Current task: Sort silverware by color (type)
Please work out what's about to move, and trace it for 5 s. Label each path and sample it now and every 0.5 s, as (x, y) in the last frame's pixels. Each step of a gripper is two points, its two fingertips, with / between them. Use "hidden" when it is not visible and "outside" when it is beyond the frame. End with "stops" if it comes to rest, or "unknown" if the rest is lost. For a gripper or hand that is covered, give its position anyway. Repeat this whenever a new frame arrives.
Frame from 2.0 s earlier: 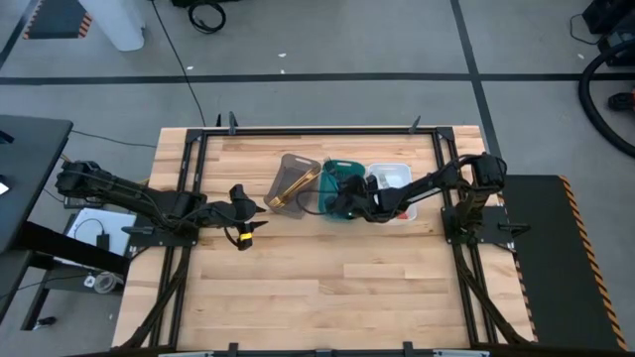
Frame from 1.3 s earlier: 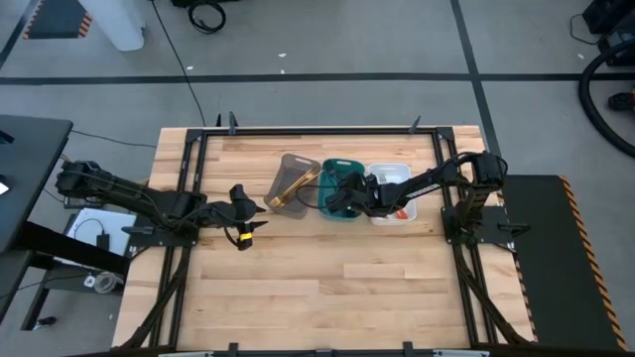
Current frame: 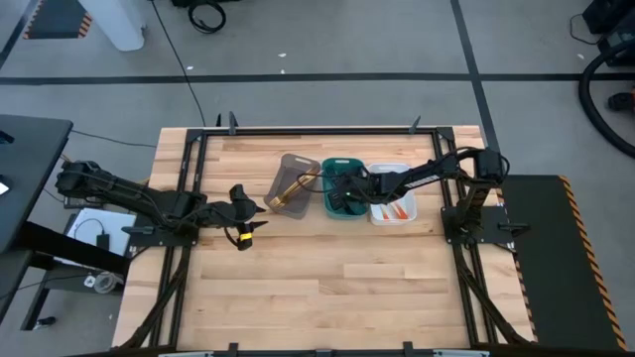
robot's left gripper: (266, 211)/(268, 222) (266, 211)/(268, 222) (266, 211)/(268, 222) (266, 211)/(268, 222) (265, 208)/(267, 219) (254, 198)/(255, 210) (238, 188)/(238, 200) (227, 182)/(227, 194) (235, 186)/(236, 198) (245, 195)/(246, 206) (249, 199)/(250, 209)
robot's right gripper: (339, 192)/(345, 189) (337, 190)/(344, 186) (338, 188)/(346, 184) (339, 187)/(346, 182) (343, 173)/(349, 166) (365, 157)/(370, 149) (385, 145)/(390, 136) (406, 143)/(410, 134) (409, 154)/(411, 145) (408, 164)/(410, 156) (410, 170)/(411, 162)

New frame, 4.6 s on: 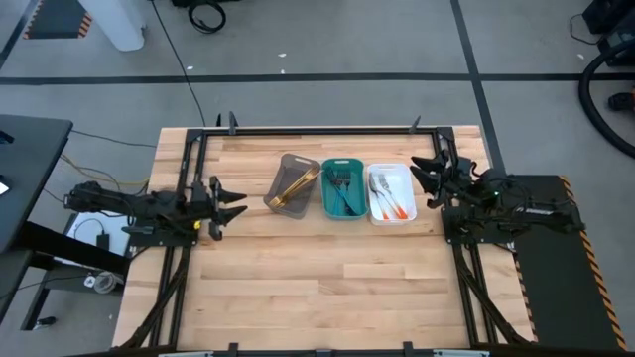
robot's right gripper: (409, 166)/(410, 158) (407, 174)/(408, 165) (398, 182)/(400, 174) stops

